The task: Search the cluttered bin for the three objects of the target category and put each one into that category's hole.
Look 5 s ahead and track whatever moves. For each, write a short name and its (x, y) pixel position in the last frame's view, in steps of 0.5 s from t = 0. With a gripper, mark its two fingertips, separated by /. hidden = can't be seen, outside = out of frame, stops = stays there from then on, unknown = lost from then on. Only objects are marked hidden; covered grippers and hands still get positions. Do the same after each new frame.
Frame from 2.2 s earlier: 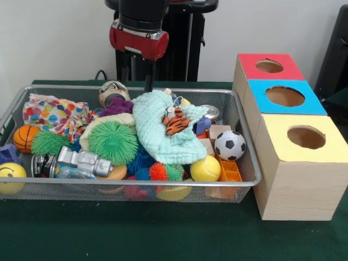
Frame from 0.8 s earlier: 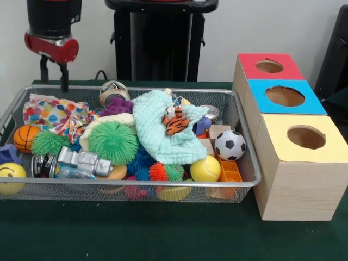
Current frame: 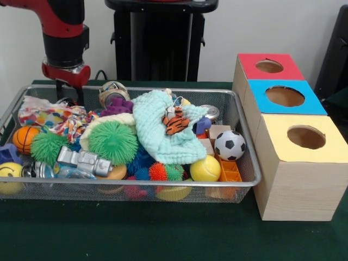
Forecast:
robot gripper: (61, 102)/(82, 108) (62, 102)/(83, 107) (61, 96)/(82, 102) (59, 89)/(80, 95) (61, 91)/(84, 96) (60, 94)/(84, 100) (49, 102)/(73, 108) (47, 111)/(71, 117) (49, 114)/(72, 120) (43, 111)/(66, 118) (33, 106)/(56, 114)

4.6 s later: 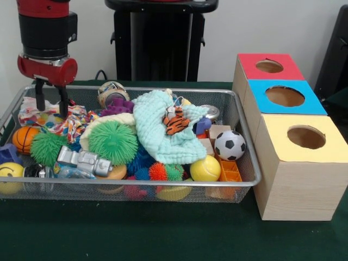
polka-dot crumpled paper: (51, 114) (51, 114) (51, 114) (52, 114) (54, 116) (50, 116) (53, 113) (62, 100) (82, 87) (120, 75) (178, 61)
robot gripper: (41, 110)/(64, 117) (31, 105)/(54, 113) (28, 103)/(49, 111) (29, 104)/(49, 112) (36, 109)/(56, 119) (38, 115)/(45, 119) (48, 106)/(53, 109) (59, 88)/(66, 91) (77, 72)/(85, 74) (111, 57)/(120, 60) (166, 43)/(175, 45)

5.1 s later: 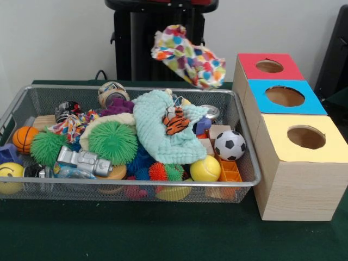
polka-dot crumpled paper: (189, 58) (240, 57) (258, 73) (262, 88) (269, 96) (280, 95) (287, 109) (314, 104) (329, 98) (314, 107) (299, 119)
robot gripper: (177, 40)/(186, 42) (227, 40)/(238, 42) (245, 56)/(256, 58) (248, 72)/(259, 74) (257, 77)/(268, 79) (266, 73)/(278, 76) (273, 86)/(285, 89) (300, 84)/(312, 86) (315, 79)/(327, 82) (301, 85)/(313, 88) (284, 100)/(294, 103)

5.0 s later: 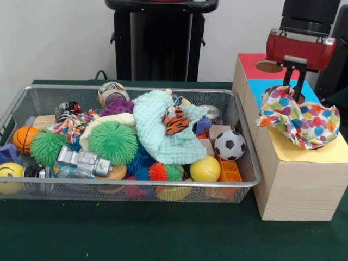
polka-dot crumpled paper: (299, 119) (294, 121) stops
robot gripper: (284, 100)/(294, 103) (274, 104)/(286, 107) (262, 103)/(292, 114) (263, 102)/(293, 113) (261, 96)/(292, 107) (266, 92)/(298, 103) (271, 87)/(304, 97) (284, 86)/(317, 96) (299, 88)/(322, 95) (303, 101)/(313, 104) (296, 123)/(306, 126)

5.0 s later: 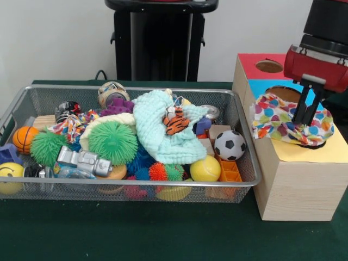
polka-dot crumpled paper: (293, 121) (293, 124) (293, 125) (293, 128) (295, 130) (296, 131) (296, 132) (296, 133) (298, 132) (301, 130) (303, 130)
robot gripper: (296, 123)/(306, 126) (294, 130)/(304, 133) (296, 132)/(306, 135) (299, 142)/(308, 144) (300, 147)/(310, 150) (301, 149)/(310, 152) (300, 153)/(310, 156) (300, 157)/(310, 160) (302, 152)/(312, 154) (308, 141)/(318, 144) (311, 141)/(321, 144)

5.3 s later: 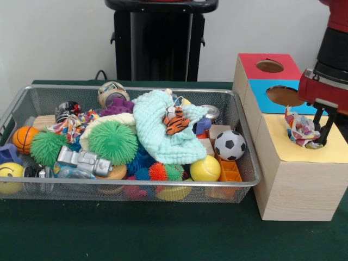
robot gripper: (313, 141)/(322, 144) (310, 124)/(320, 127) (310, 109)/(321, 112) (304, 107)/(315, 110) (289, 118)/(301, 121) (291, 126)/(302, 130) (296, 135)/(307, 139) (295, 142)/(306, 146) (295, 145)/(306, 148) (294, 145)/(304, 149) (293, 146)/(303, 150)

